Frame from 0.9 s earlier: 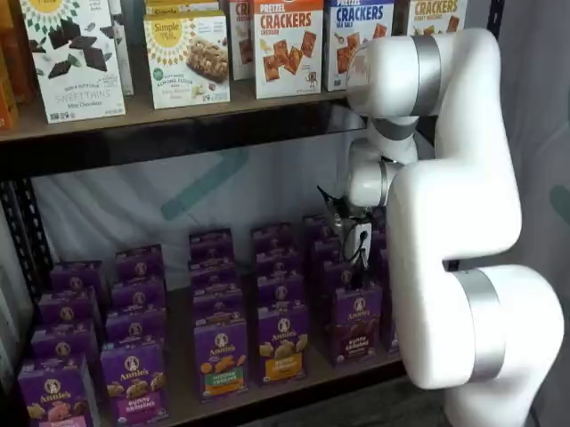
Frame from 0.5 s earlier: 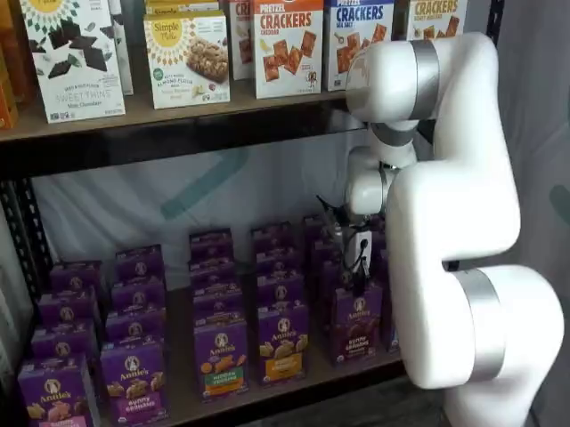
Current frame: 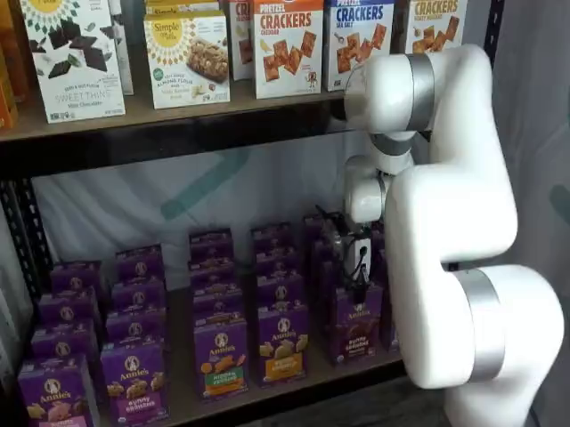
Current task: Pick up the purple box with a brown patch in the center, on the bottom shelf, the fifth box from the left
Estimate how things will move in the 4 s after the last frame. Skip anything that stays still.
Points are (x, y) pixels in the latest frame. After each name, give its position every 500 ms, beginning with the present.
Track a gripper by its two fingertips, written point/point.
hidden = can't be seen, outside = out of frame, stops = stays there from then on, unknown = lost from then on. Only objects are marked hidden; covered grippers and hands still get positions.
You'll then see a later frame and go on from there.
robot gripper: (359, 303)/(351, 287) (358, 311)/(350, 295) (357, 314)/(350, 299) (356, 317)/(350, 303) (356, 317)/(351, 305) (357, 317)/(353, 307) stops

